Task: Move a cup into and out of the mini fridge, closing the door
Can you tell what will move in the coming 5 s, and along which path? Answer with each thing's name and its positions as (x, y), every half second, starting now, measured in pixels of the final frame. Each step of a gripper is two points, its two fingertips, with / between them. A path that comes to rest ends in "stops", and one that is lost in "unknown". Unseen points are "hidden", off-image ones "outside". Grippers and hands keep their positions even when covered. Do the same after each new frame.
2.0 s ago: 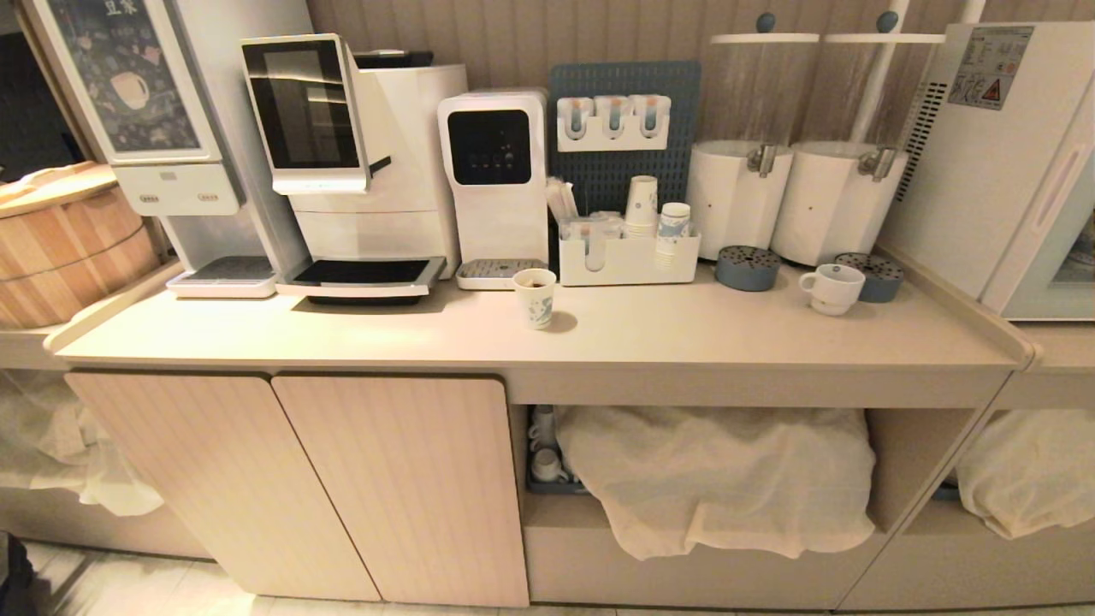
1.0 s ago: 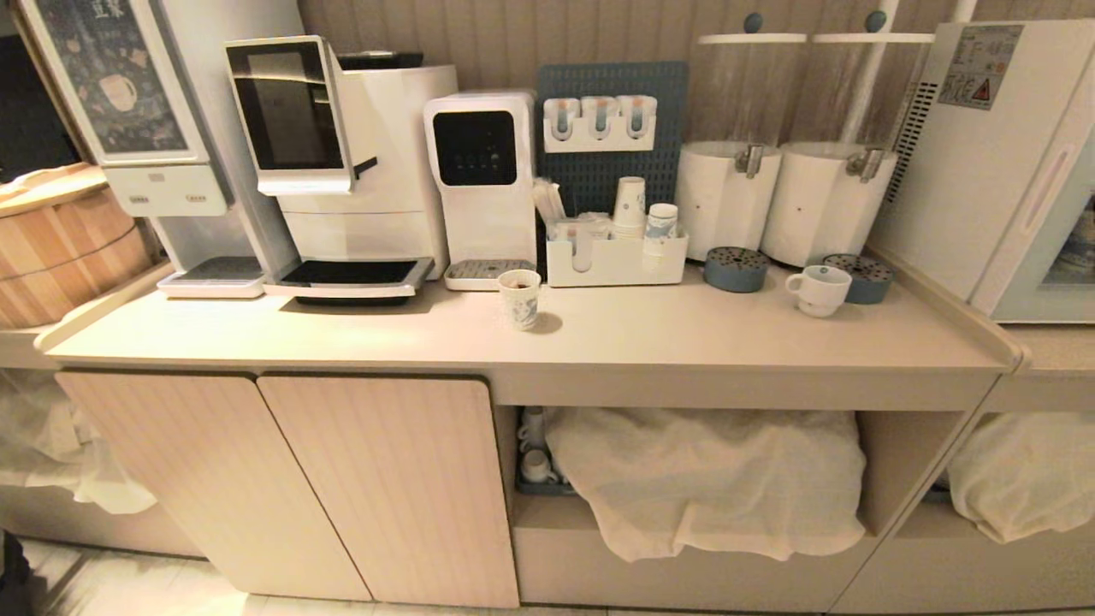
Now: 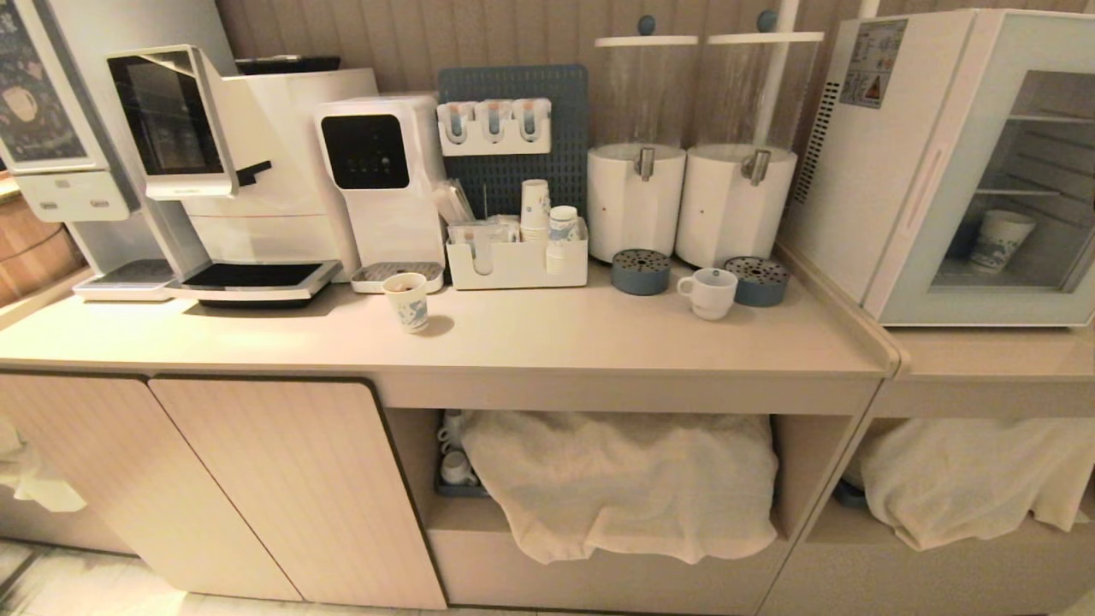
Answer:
mini fridge glass door: (1037, 187) (988, 185) (929, 183) (865, 183) (797, 183) (729, 183) (679, 183) (636, 183) (631, 195) (640, 204) (641, 205)

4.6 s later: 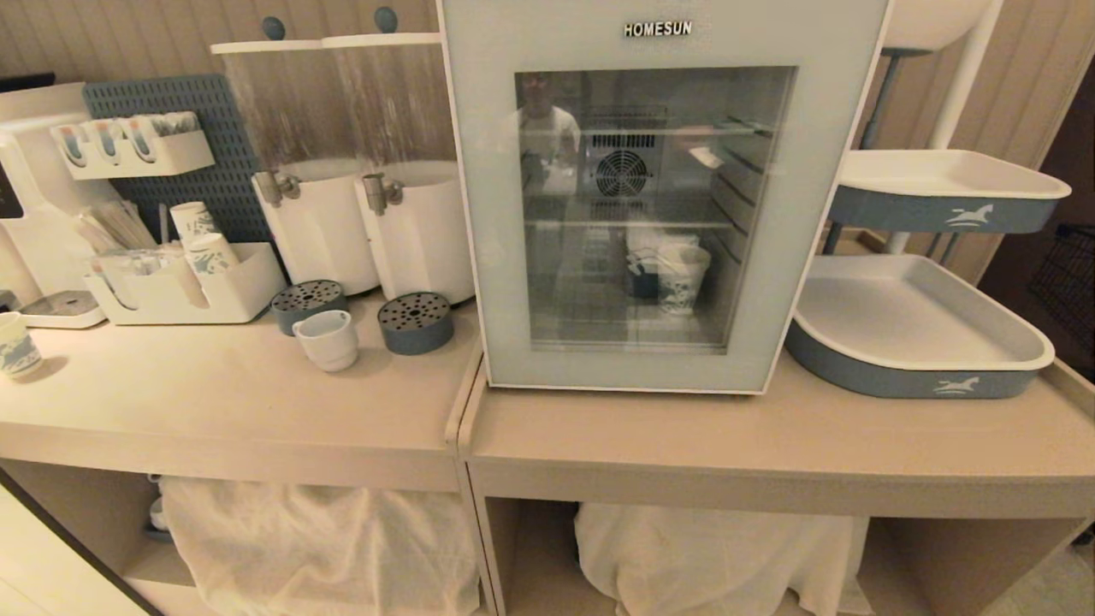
robot's left gripper: outside outside outside (136, 230)/(139, 229) (232, 217)/(231, 218) (364, 239)/(364, 240) (394, 233)/(394, 234) (431, 252)/(431, 253) (436, 255)/(437, 256) (432, 245)/(437, 255) (432, 237)/(440, 255)

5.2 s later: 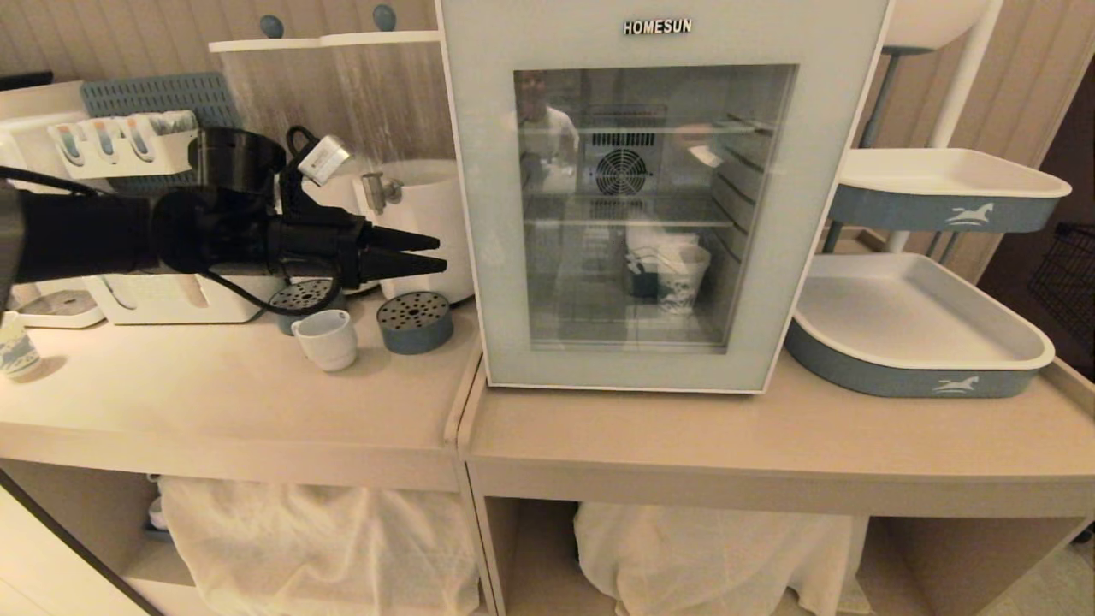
mini fridge glass door: (642, 205) (642, 205) (642, 205) (642, 205) (642, 205) (642, 205) (642, 205) (643, 207) (648, 211) (657, 216) (682, 227)
robot's left gripper: (436, 238)/(444, 259) (452, 247)/(455, 270) (465, 254)/(469, 279) (467, 252)/(476, 280) (471, 254)/(483, 282) (476, 253)/(484, 279) (485, 254)/(493, 283) (486, 262)/(489, 288) (489, 269)/(491, 299) (496, 275)/(496, 311) (520, 298)/(523, 350)

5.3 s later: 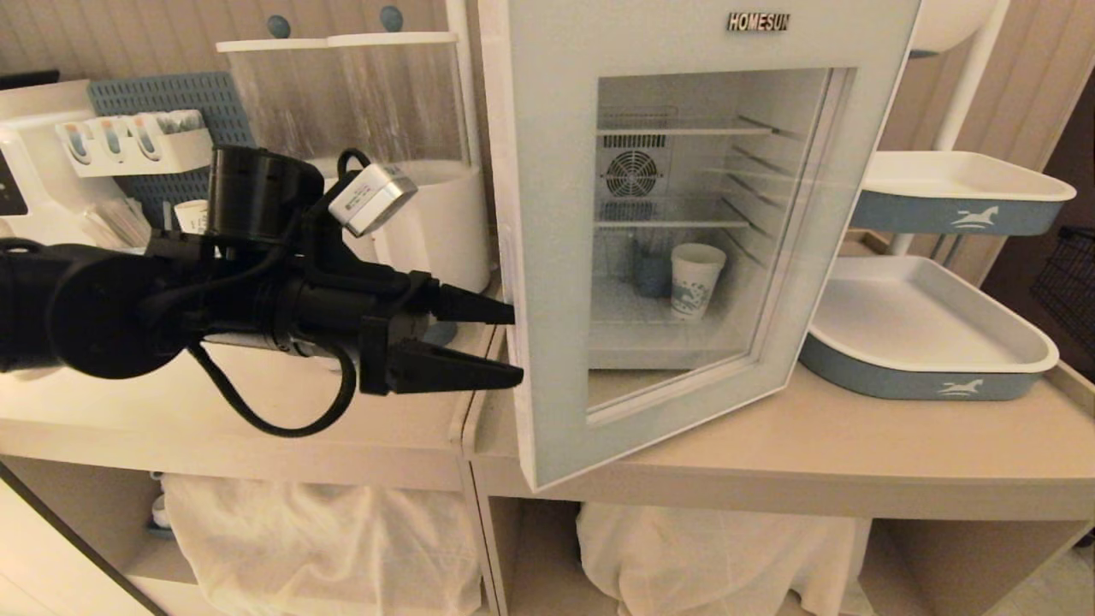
mini fridge glass door: (700, 234) (748, 252) (784, 260) (782, 260) (786, 262) (775, 260) (758, 255) (760, 255) (763, 255) (849, 265) (936, 275)
robot's left gripper: (546, 321)/(547, 388) (618, 386)/(619, 515) (732, 508)/outside (835, 508)/outside (664, 341)/(761, 493) (635, 318)/(706, 438) (599, 337)/(636, 465) (600, 320)/(621, 443) (624, 310)/(642, 410) (702, 341)/(750, 461) (804, 379)/outside

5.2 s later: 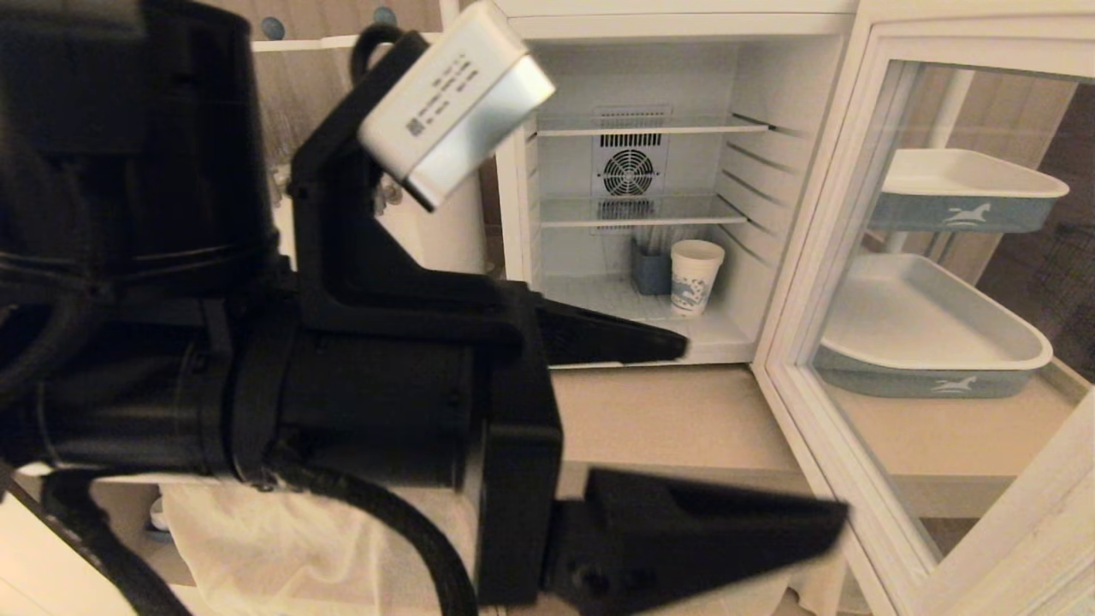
mini fridge glass door: (970, 279) (974, 280) (979, 280) (980, 281) (979, 282) (979, 282) (979, 282) (961, 270) (921, 244) (952, 238) (996, 237)
robot's left gripper: (675, 329)/(844, 487) (288, 247)/(379, 272) outside outside outside outside outside outside stops

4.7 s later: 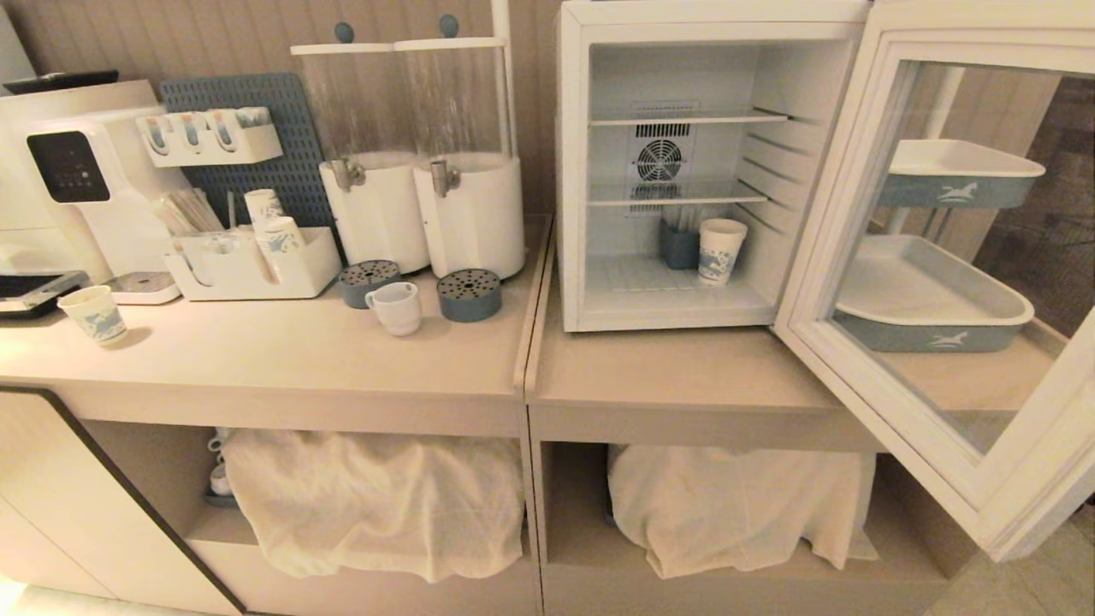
mini fridge glass door: (970, 238) (1009, 236) (1049, 235) (1060, 253) (1068, 290) (1076, 306) (1082, 315) (1090, 342) hidden hidden hidden

